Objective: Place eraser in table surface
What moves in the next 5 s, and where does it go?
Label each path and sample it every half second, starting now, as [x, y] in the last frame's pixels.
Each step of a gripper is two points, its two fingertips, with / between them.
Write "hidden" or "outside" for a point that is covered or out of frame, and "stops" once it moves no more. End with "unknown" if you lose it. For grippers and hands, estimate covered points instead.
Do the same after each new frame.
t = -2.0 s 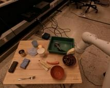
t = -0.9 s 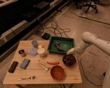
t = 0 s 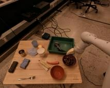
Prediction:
robot's right gripper: [67, 55]/[78, 58] [57, 56]/[68, 57] [45, 60]/[56, 58] [43, 60]/[55, 58] [43, 60]/[55, 58] [43, 60]/[55, 58] [33, 64]/[45, 59] [25, 66]/[38, 59] [20, 65]/[33, 58] [18, 65]/[31, 58] [18, 65]/[31, 58]

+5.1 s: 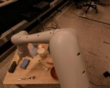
robot's right gripper: [18, 65]/[31, 58] [13, 63]/[26, 57] [6, 62]/[20, 56] [6, 62]/[20, 56] [6, 62]/[20, 56] [7, 63]/[21, 57] [8, 64]/[21, 58] [7, 65]/[19, 59] [4, 67]/[16, 61] [4, 69]/[17, 63] [6, 69]/[18, 63]

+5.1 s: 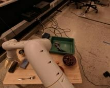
black eraser: [13, 67] [13, 67] [13, 67] [13, 67] [13, 67] [12, 68] [14, 66] [15, 63] [18, 63] [23, 63] [27, 63]
robot's right gripper: [6, 69]/[18, 63] [6, 69]/[19, 63] [7, 69]/[19, 64] [11, 67]/[16, 65] [13, 66]/[14, 66] [13, 66]/[14, 66] [12, 64]/[13, 63] [15, 61]/[16, 61] [18, 61]/[19, 61] [22, 61]/[22, 61] [28, 61]/[29, 61]

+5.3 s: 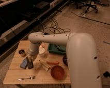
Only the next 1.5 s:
black eraser: [30, 63] [32, 63] [33, 63] [33, 64]
robot's right gripper: [31, 61]/[32, 61] [34, 61]/[35, 61] [34, 61]/[36, 61] [31, 62]/[39, 62]

